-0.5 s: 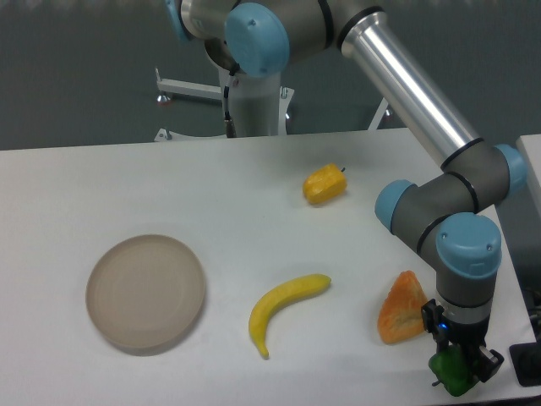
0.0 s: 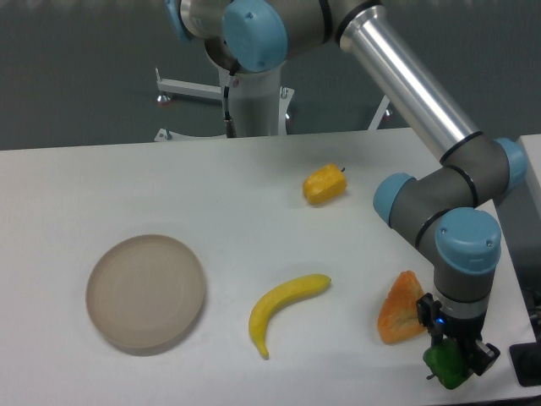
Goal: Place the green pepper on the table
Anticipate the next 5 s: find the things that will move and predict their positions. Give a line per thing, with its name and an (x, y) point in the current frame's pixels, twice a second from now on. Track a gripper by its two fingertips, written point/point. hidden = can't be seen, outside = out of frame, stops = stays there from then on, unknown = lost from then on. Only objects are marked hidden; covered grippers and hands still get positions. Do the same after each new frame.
green pepper: (447, 364) (410, 323) (372, 282) (355, 252) (355, 235) (336, 231) (301, 235) (295, 233) (293, 233) (295, 234) (298, 235)
gripper: (460, 367)/(449, 357) (427, 325)/(415, 315) (380, 285)/(369, 276) (356, 253)/(346, 244) (372, 237)/(364, 227) (337, 232)/(330, 223) (306, 240)/(299, 231) (303, 235)/(296, 226) (301, 236)/(294, 227) (305, 240)/(292, 224) (323, 248)/(295, 216)

